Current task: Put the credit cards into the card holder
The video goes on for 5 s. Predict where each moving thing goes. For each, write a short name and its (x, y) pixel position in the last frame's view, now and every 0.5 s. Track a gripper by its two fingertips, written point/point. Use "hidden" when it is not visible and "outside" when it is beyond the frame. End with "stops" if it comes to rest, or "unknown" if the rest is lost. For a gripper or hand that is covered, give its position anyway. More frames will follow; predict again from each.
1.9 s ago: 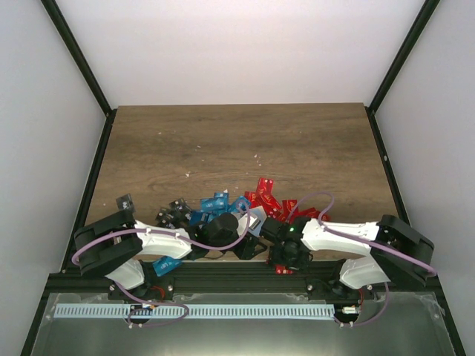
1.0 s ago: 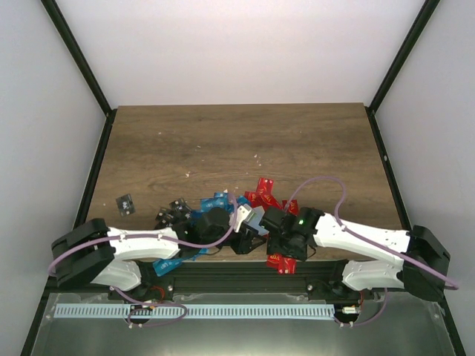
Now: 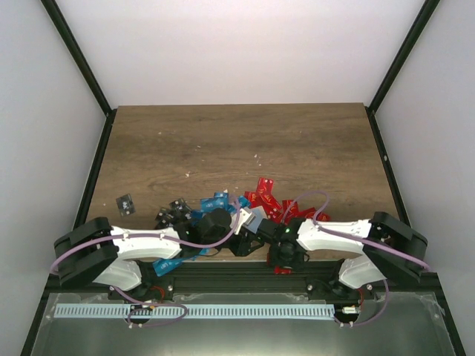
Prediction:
red credit card: (276, 259) (276, 257) (264, 232) (254, 219) (253, 219) (252, 221) (250, 223) (239, 232) (227, 233) (229, 232) (236, 230)
robot's left gripper: (256, 236)/(264, 243) (254, 234)/(262, 241) (247, 231)/(254, 242) (248, 225)/(254, 237) (242, 218)/(250, 229) (249, 225)/(252, 230) (249, 229)/(249, 229) (233, 241)/(233, 241) (222, 240)/(223, 240) (225, 238)/(225, 238) (233, 235)/(233, 235)
robot's right gripper: (274, 267)/(291, 268) (274, 260)/(288, 262) (260, 225)/(274, 227) (246, 215)/(259, 216) (246, 217)/(259, 218) (242, 219)/(255, 220) (236, 215)/(260, 216) (257, 202)/(281, 208) (266, 209)/(279, 212) (265, 217)/(274, 218) (261, 217)/(268, 218)

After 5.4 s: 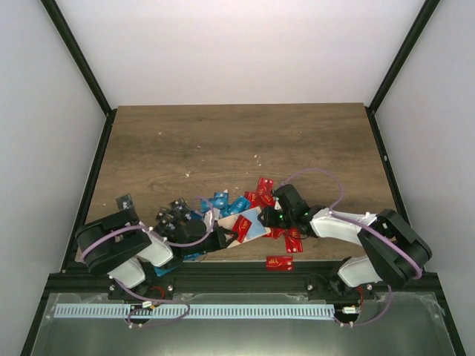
beige card holder with clear sleeves: (244, 227) (243, 228) (243, 228) (242, 228) (237, 222) (235, 221) (235, 219) (233, 223) stops
red credit card: (241, 228) (232, 217) (230, 224) (233, 225) (240, 222) stops
robot's left gripper: (238, 234)/(238, 234) (230, 224)/(230, 223) (227, 231)/(228, 231) (230, 231)/(230, 231) (238, 228)/(238, 228) (237, 226)/(237, 226) (238, 226)/(239, 226) (233, 231)/(246, 228) (227, 231)/(249, 229) (224, 222)/(237, 223) (227, 223)/(236, 224)
robot's right gripper: (259, 217)/(266, 218) (257, 218)/(264, 219) (257, 218)/(264, 220) (257, 219)/(263, 220) (256, 222)/(261, 224) (255, 225)/(259, 226) (252, 226)/(256, 227) (252, 225)/(256, 227) (253, 226)/(257, 227) (257, 227)/(261, 228) (257, 228)/(259, 229)

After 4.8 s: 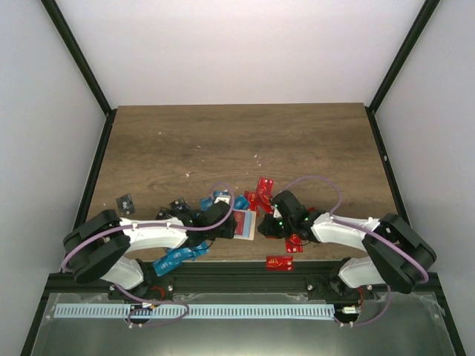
robot's left gripper: (227, 222)/(236, 223) (231, 223)/(239, 224) (235, 223)/(243, 224) (232, 220)/(241, 222) (235, 223)/(235, 223) stops
robot's right gripper: (258, 229)/(260, 229) (254, 227)/(256, 227) (254, 226)/(256, 226) (255, 223)/(258, 224) (250, 223)/(256, 224) (249, 222)/(255, 223) (248, 220)/(253, 221) (249, 220)/(254, 221) (249, 220)/(254, 221) (246, 220)/(251, 221) (242, 220)/(246, 221)

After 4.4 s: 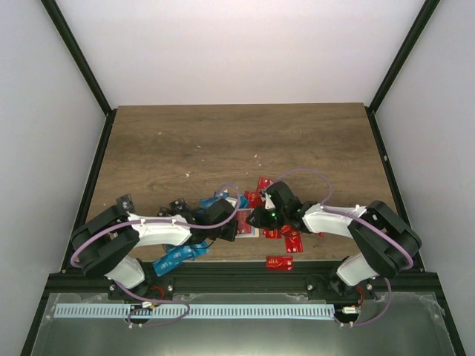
red credit card: (244, 222) (238, 222) (231, 222) (226, 222) (226, 222) (226, 222) (226, 222) (226, 222) hidden hidden (226, 222)
red credit card: (279, 263) (279, 263) (279, 263) (279, 263) (279, 263) (279, 263) (280, 263) (281, 263) (266, 229) (249, 211) (235, 196)
robot's left gripper: (236, 227)/(236, 227) (235, 226)/(236, 226) (226, 218)/(226, 218) (212, 224)/(214, 224) (232, 234)/(238, 237) (260, 249)/(268, 259) (271, 256)/(277, 265) (272, 265)/(272, 265) (260, 233)/(260, 233) (236, 211)/(236, 212) (232, 207)/(232, 207)
robot's right gripper: (247, 220)/(252, 221) (242, 220)/(247, 221) (230, 218)/(235, 219) (215, 220)/(224, 220) (255, 220)/(271, 221) (277, 217)/(294, 222) (277, 216)/(294, 221) (276, 216)/(294, 221) (269, 203)/(285, 207) (247, 198)/(253, 197) (243, 199)/(244, 197)

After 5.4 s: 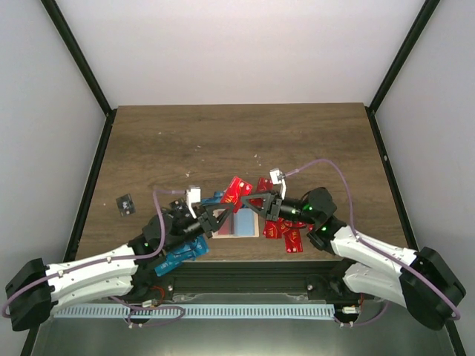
red credit card: (236, 194) (236, 204) (235, 215) (232, 220) (226, 219) (226, 221) (227, 223) (229, 225) (232, 224) stops
robot's left gripper: (233, 204)/(234, 205) (221, 209)/(231, 219) (227, 221)/(231, 226) (228, 220)/(228, 220) (221, 222)/(222, 222) (222, 221)/(222, 221) (225, 225)/(225, 225) (226, 227)/(226, 227) (228, 225)/(229, 225) stops
robot's right gripper: (241, 198)/(241, 198) (242, 210)/(242, 210) (241, 221)/(241, 221) (240, 217)/(241, 214) (250, 214)/(255, 213) (254, 219)/(257, 218) (255, 222)/(259, 221) stops

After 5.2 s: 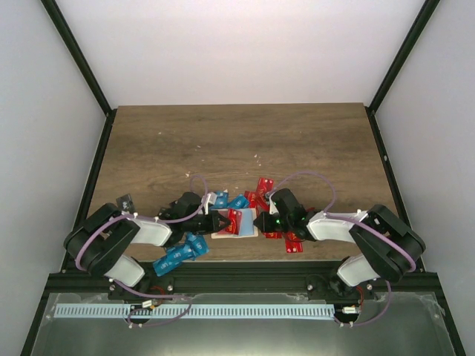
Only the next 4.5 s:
red credit card: (233, 222) (235, 221) (242, 223) stops
robot's left gripper: (230, 221)/(230, 221) (233, 221)/(233, 221) (239, 224)/(239, 224) (240, 226)/(242, 226) (233, 228)/(244, 227) (230, 225)/(236, 226) (230, 230)/(230, 230) (232, 231)/(233, 231) stops
robot's right gripper: (254, 223)/(256, 223) (254, 224)/(256, 224) (254, 226)/(256, 227) (254, 226)/(256, 227) (253, 227)/(255, 227) (254, 229)/(258, 229) (247, 230)/(252, 231) stops

